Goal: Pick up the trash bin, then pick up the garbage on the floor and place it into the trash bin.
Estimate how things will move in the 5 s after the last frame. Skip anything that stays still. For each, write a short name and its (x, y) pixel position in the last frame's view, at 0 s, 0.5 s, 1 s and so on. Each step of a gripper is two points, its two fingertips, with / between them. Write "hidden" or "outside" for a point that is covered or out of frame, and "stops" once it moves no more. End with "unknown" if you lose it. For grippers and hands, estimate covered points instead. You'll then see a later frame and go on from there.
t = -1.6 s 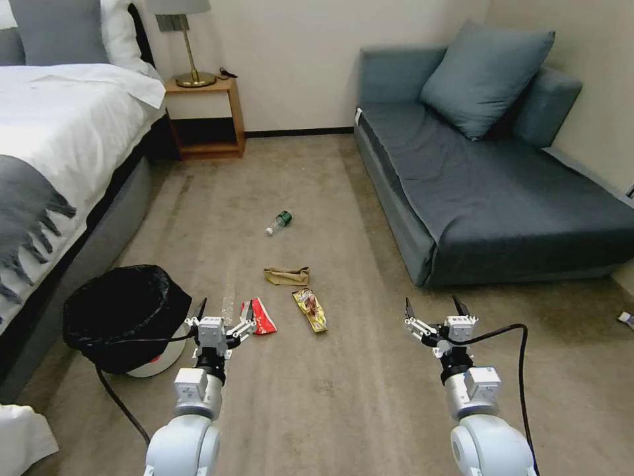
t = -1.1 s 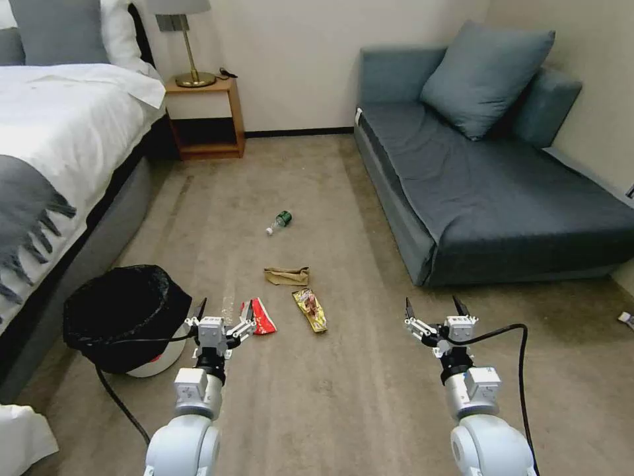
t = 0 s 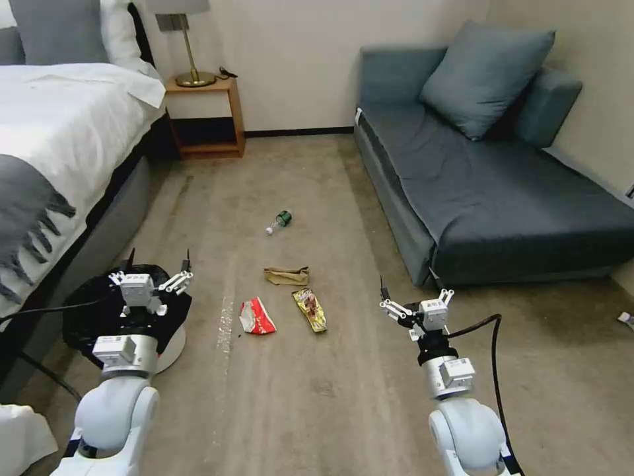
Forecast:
robot's left gripper: (136, 253)/(188, 252) (140, 267)/(189, 275) (106, 279)/(150, 293) (52, 299)/(98, 300) (30, 297)/(78, 294) (42, 301)/(87, 294) (67, 307)/(96, 302) (82, 308)/(88, 307) (85, 293)/(88, 293) (99, 289)/(102, 289) (87, 299)/(90, 299)
robot's right gripper: (430, 270)/(383, 278) (426, 276)/(382, 284) (422, 276)/(380, 285) (427, 280)/(385, 287) (428, 281)/(386, 289) (431, 280)/(388, 288) (432, 281)/(389, 288) (433, 281)/(390, 288) (429, 283)/(386, 291) (415, 291)/(373, 302) (407, 296)/(367, 308)

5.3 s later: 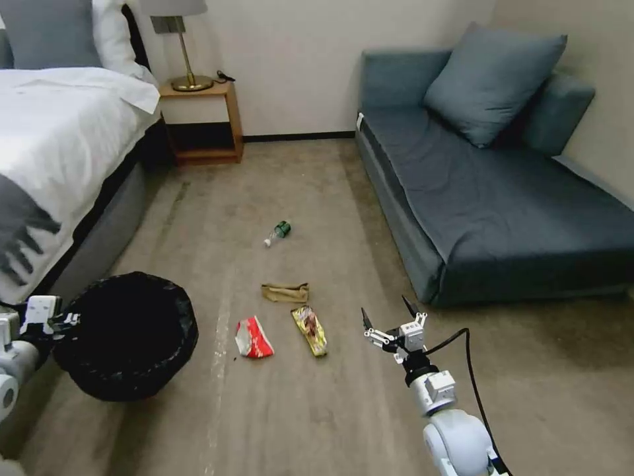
trash bin with black liner: (127, 336) (127, 346) (126, 360) (129, 364) (130, 367) (131, 368) (138, 370) (139, 371) (141, 367) (142, 366) (134, 366)
yellow snack wrapper: (310, 330) (310, 362) (310, 367) (310, 367) (310, 366) (314, 363) (270, 312) (173, 310) (114, 340) (145, 383) (151, 386)
red and white wrapper: (253, 338) (248, 371) stops
brown paper bag: (285, 293) (283, 317) stops
plastic bottle with green label: (278, 233) (275, 250) stops
robot's left gripper: (80, 307)/(83, 307) (81, 318)/(85, 318) (79, 329)/(83, 329) (83, 336)/(86, 336) (84, 336)/(87, 335) (86, 336)/(90, 336) (90, 341)/(93, 341) (91, 343)/(94, 343) (97, 337)/(100, 337) (97, 337)/(100, 336) (86, 337)/(89, 336)
robot's right gripper: (403, 298)/(363, 311) (380, 314)/(343, 330) (345, 349)/(314, 369) (327, 359)/(298, 374) (324, 369)/(305, 380) (320, 373)/(315, 375) (287, 326)/(286, 326) (147, 327)/(147, 327) (141, 353)/(126, 366) (180, 325)/(142, 355) (303, 292)/(268, 315)

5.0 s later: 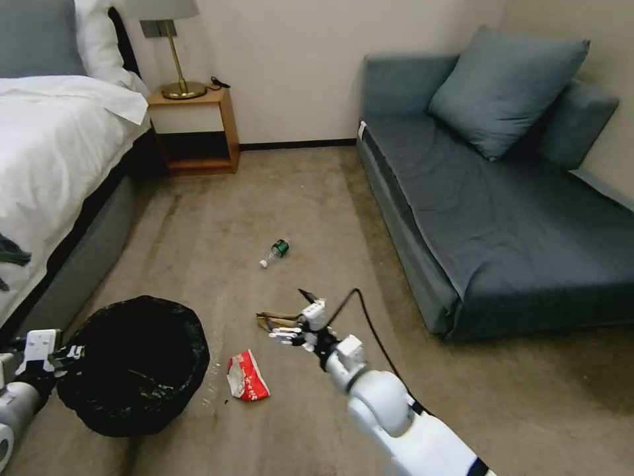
trash bin with black liner: (134, 366) (127, 364) (121, 361) (120, 362) (120, 363) (121, 364) (120, 365) (120, 365) (120, 364) (122, 367) (124, 369)
yellow snack wrapper: (151, 386) (145, 383) (139, 380) (138, 380) (138, 381) (139, 382) (138, 382) (137, 383) (136, 382) (133, 386) (130, 389)
red and white wrapper: (248, 376) (241, 407) (234, 437) (233, 443) (233, 443) (233, 443) (232, 446) (232, 442) (227, 411) (185, 373) (144, 335)
brown paper bag: (283, 321) (280, 344) (276, 367) (275, 372) (275, 372) (275, 372) (275, 372) (275, 372) (275, 372) hidden hidden
plastic bottle with green label: (276, 252) (273, 266) (270, 280) stops
robot's left gripper: (86, 337)/(89, 336) (81, 330)/(85, 329) (71, 329)/(75, 328) (70, 334)/(73, 334) (71, 336)/(75, 335) (71, 337)/(74, 336) (68, 336)/(72, 336) (69, 337)/(73, 337) (69, 336)/(72, 336) (73, 337)/(76, 337) (75, 342)/(78, 342)
robot's right gripper: (303, 292)/(268, 315) (310, 321)/(277, 345) (274, 405)/(246, 441) (244, 417)/(214, 454) (243, 396)/(214, 432) (240, 407)/(210, 442) (246, 421)/(225, 444) (234, 436)/(230, 441) (245, 391)/(245, 391) (271, 309)/(271, 309) (147, 291)/(147, 291)

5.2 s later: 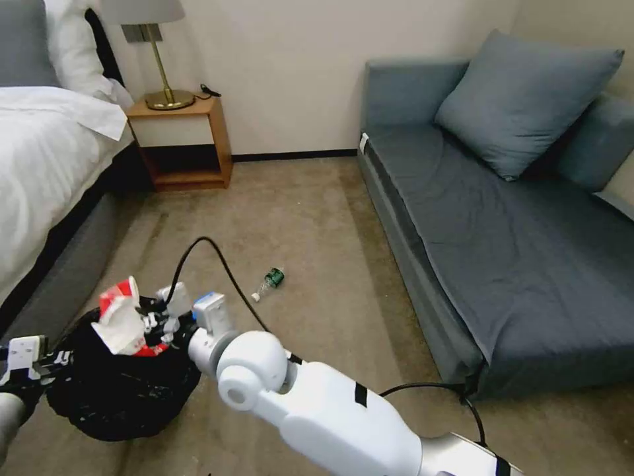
yellow snack wrapper: (129, 391) (125, 391) (122, 391) (115, 393) (112, 394) (110, 397) (108, 397) (108, 397) (111, 395) (115, 393) (116, 391)
red and white wrapper: (127, 319) (132, 347) (137, 375) (137, 384) (136, 387) (134, 389) (133, 389) (133, 389) (136, 388) (139, 386) (142, 385)
brown paper bag: hidden hidden hidden (275, 372) (275, 372) (275, 372) (275, 369) (275, 356) (209, 343) (142, 330) (124, 337)
robot's right gripper: (139, 309)/(139, 309) (152, 325)/(135, 336) (165, 308)/(118, 333) (289, 324)/(263, 355) (301, 351)/(285, 385) (293, 358)/(281, 386) (292, 371)/(288, 379) (288, 357)/(288, 358) (186, 317)/(186, 318) (130, 344)/(128, 346) (150, 330)/(123, 352)

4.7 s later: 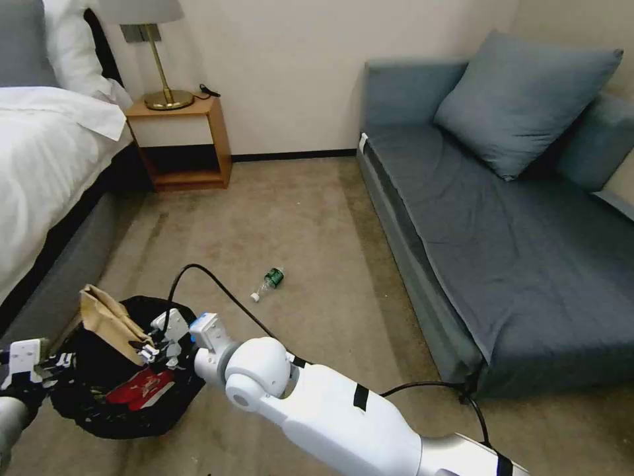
brown paper bag: (115, 324) (129, 345) (144, 366) (153, 375) (149, 374) stops
plastic bottle with green label: (269, 283) (269, 283) (269, 283) (268, 284) (266, 301) (263, 322) (258, 356) (254, 390) (253, 413) stops
robot's right gripper: (142, 335)/(131, 343) (163, 321)/(128, 350) (269, 279)/(231, 308) (315, 293)/(279, 319) (311, 300)/(275, 326) (307, 302)/(271, 329) (304, 307)/(269, 335) (301, 315)/(267, 345) (277, 355)/(264, 400) (262, 367)/(267, 410) (258, 375)/(267, 414)

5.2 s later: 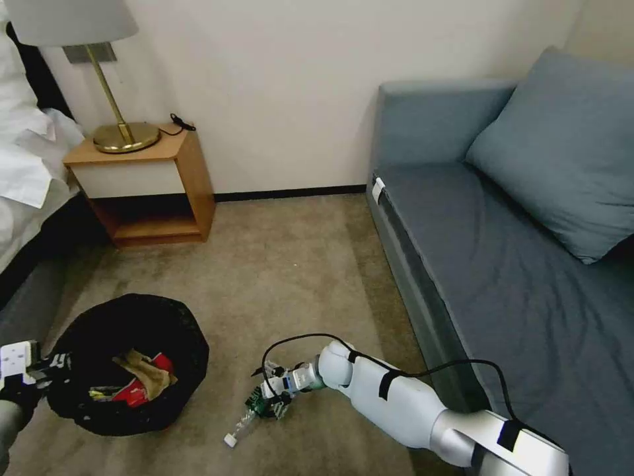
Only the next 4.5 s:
trash bin with black liner: (129, 364) (128, 363) (127, 361) (126, 360) (130, 362) (134, 364) (133, 362) (132, 359) (140, 355) (141, 351)
yellow snack wrapper: (114, 393) (113, 391) (113, 389) (112, 388) (116, 390) (120, 393) (120, 392) (119, 387) (127, 382) (129, 379)
red and white wrapper: (143, 382) (142, 380) (141, 379) (140, 377) (144, 380) (148, 383) (147, 381) (149, 375) (155, 370) (157, 366)
brown paper bag: (146, 374) (145, 373) (144, 371) (143, 370) (146, 372) (150, 375) (151, 374) (144, 366) (150, 360) (152, 356)
plastic bottle with green label: (253, 413) (256, 396) (259, 380) (263, 364) (186, 340) (109, 315) (109, 327) (163, 378) (171, 373) (172, 369)
robot's left gripper: (72, 344)/(75, 343) (70, 344)/(73, 343) (68, 345)/(71, 345) (68, 340)/(72, 339) (74, 339)/(78, 339) (79, 342)/(82, 341) (78, 340)/(81, 340) (76, 338)/(79, 338) (86, 334)/(89, 333) (87, 329)/(90, 329)
robot's right gripper: (253, 376)/(262, 415) (253, 402)/(258, 420) (252, 407)/(254, 413) (273, 353)/(273, 360) (236, 297)/(231, 303) (128, 325)/(121, 333) (138, 321)/(114, 347) (178, 291)/(138, 332) (308, 255)/(269, 277) (403, 280)/(359, 294)

